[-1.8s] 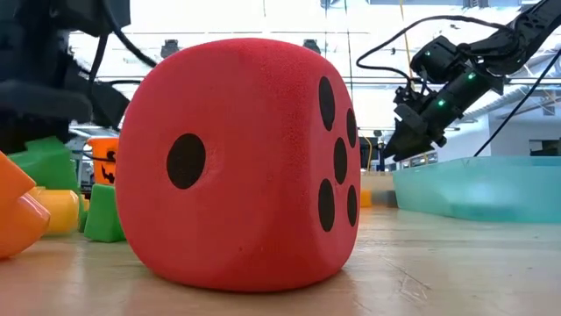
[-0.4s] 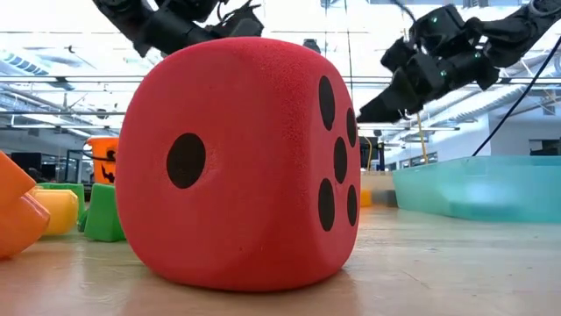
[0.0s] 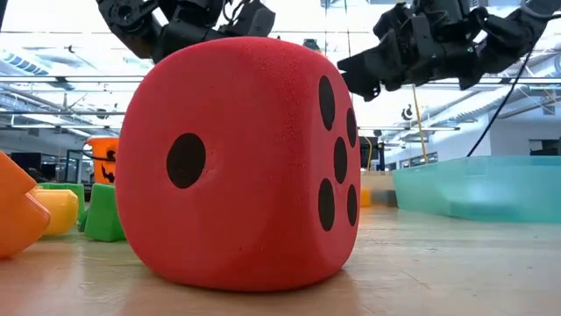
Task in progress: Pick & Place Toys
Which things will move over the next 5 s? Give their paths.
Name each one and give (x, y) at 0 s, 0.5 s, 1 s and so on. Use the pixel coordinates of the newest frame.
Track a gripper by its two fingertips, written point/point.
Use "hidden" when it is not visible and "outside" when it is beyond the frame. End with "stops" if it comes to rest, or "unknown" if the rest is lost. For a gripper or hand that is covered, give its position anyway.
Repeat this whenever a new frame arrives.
small yellow toy: (311, 58) (319, 59) (319, 60) hidden (391, 158) (401, 174) hidden hidden hidden hidden hidden
green toy block: (60, 205) (60, 205) (60, 205) (60, 205) (60, 205) (60, 205) (60, 205) (60, 205) (58, 205) (56, 205) (81, 203)
robot's left gripper: (314, 72)/(319, 63) (318, 68)/(323, 58) (315, 72)/(324, 57) (315, 72)/(325, 50) (314, 75)/(324, 54) (313, 77)/(324, 57) (274, 84)/(284, 66) (116, 117)/(130, 87) (6, 188)/(53, 171) (54, 203)/(86, 201) (137, 181)/(154, 179)
robot's right gripper: (337, 68)/(329, 81) (316, 60)/(309, 76) (310, 67)/(308, 72) (331, 95)/(331, 98) (387, 156)/(390, 155) (397, 165)/(405, 164) (391, 157)/(405, 156) (388, 150)/(401, 151) (386, 148)/(399, 149) stops

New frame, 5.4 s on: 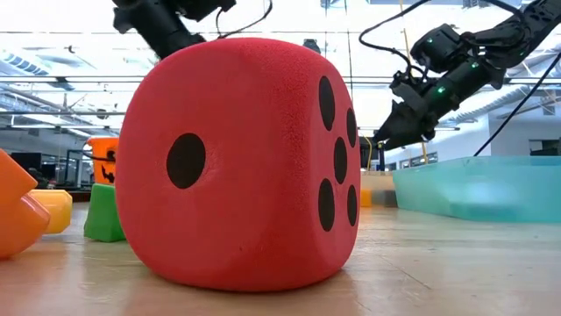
robot's left gripper: (241, 126)/(253, 117) (311, 78)/(320, 68) (325, 56)/(333, 44) (325, 63)/(333, 51) (322, 70)/(336, 50) (288, 62)/(305, 35) (292, 92)/(313, 70) (290, 95)/(312, 73) (292, 89)/(310, 59) (181, 136)/(174, 98) (128, 176)/(109, 163)
robot's right gripper: (376, 140)/(384, 147) (357, 137)/(359, 143) (319, 92)/(312, 107) (309, 84)/(300, 100) (308, 95)/(305, 102) (352, 144)/(356, 144) (388, 170)/(398, 169) (376, 158)/(391, 155) (365, 123)/(378, 124) stops

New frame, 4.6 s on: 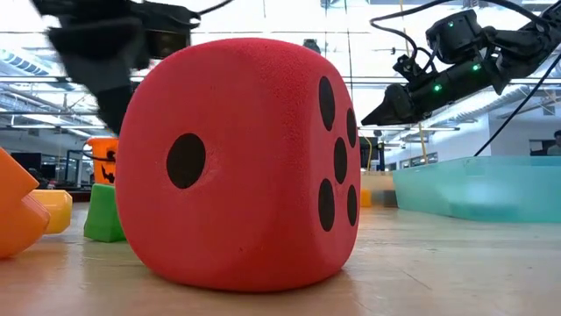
yellow plastic block: (46, 212) (36, 212) (32, 211) (28, 211) stops
robot's left gripper: (156, 140)/(144, 104) (125, 191)/(107, 189) (134, 203)/(128, 205) (191, 165)/(194, 165) (304, 99)/(312, 91) (314, 86)/(322, 77) (312, 91)/(320, 83) (312, 91)/(319, 83) (303, 92)/(319, 83) stops
robot's right gripper: (365, 123)/(377, 124) (365, 122)/(377, 124) (365, 122)/(377, 123) (361, 116)/(368, 122) (350, 91)/(344, 102) (318, 90)/(311, 104) (314, 90)/(309, 99) (314, 97)/(312, 100) (334, 116)/(334, 119) (338, 155)/(341, 156) (339, 158)/(348, 158)

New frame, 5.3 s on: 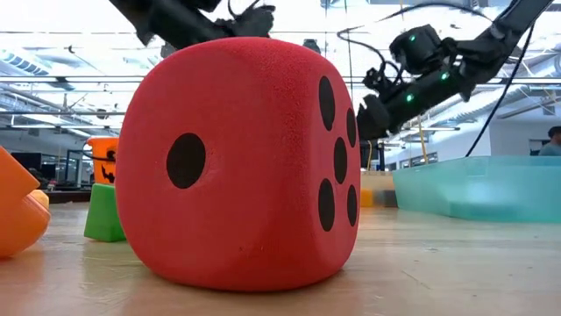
green sloped block: (109, 213) (109, 213) hidden hidden hidden hidden hidden hidden hidden (332, 59) (334, 62)
robot's left gripper: (289, 99)/(305, 80) (206, 116)/(198, 74) (169, 162)/(156, 149) (208, 139)/(223, 140) (194, 173)/(223, 165) (198, 162)/(225, 156) (174, 168)/(206, 164) (176, 198)/(207, 200) (215, 173)/(231, 173) (305, 83)/(314, 57) (321, 54)/(326, 23)
robot's right gripper: (340, 141)/(350, 143) (347, 129)/(355, 132) (347, 130)/(356, 133) (347, 129)/(355, 133) (346, 129)/(355, 133) (347, 129)/(355, 133) (347, 129)/(355, 133) (347, 129)/(355, 133) (346, 128)/(353, 133) (357, 111)/(337, 106) (330, 74)/(315, 63)

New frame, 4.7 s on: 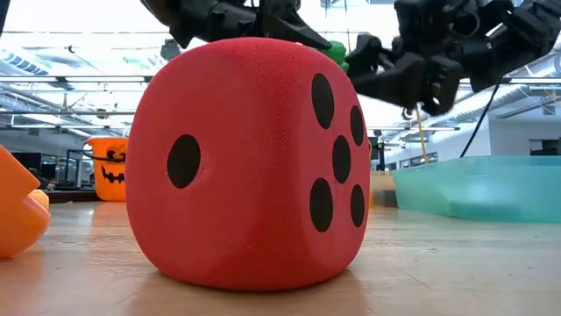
green sloped block: (332, 59) (335, 64) (338, 69) (341, 74) hidden hidden hidden hidden hidden hidden hidden
robot's left gripper: (322, 56)/(328, 26) (319, 54)/(324, 23) (317, 61)/(322, 26) (302, 106)/(317, 75) (296, 107)/(315, 86) (297, 107)/(316, 85) (202, 106)/(225, 88) outside/(28, 16) outside outside outside
robot's right gripper: (344, 87)/(324, 74) (325, 74)/(315, 66) (322, 70)/(318, 67) (338, 98)/(336, 97) (367, 149)/(369, 148) (350, 161)/(354, 159) (349, 142)/(354, 141) stops

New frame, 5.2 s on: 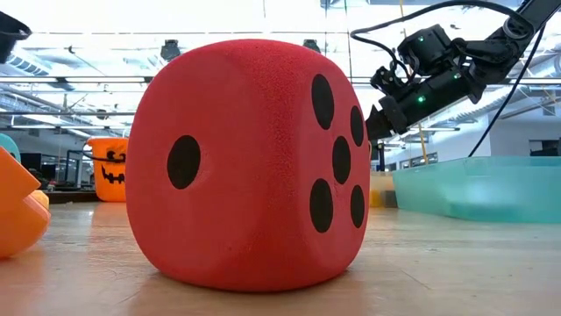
yellow plastic block: (27, 211) (27, 211) (32, 211) (44, 212) (56, 214) (60, 214) stops
robot's left gripper: outside outside outside (47, 143)/(65, 135) (242, 115)/(252, 103) (298, 88)/(301, 69) (305, 84)/(306, 62) (300, 89)/(302, 64) (303, 91)/(305, 64) (296, 107)/(305, 88) (294, 108)/(307, 94)
robot's right gripper: (348, 140)/(353, 140) (348, 140)/(353, 140) (348, 140)/(353, 141) (346, 138)/(351, 139) (346, 134)/(342, 129) (340, 124)/(328, 108) (323, 89)/(309, 81) (304, 95)/(296, 89) (307, 101)/(306, 101) (336, 127)/(336, 127) (392, 157)/(392, 157)

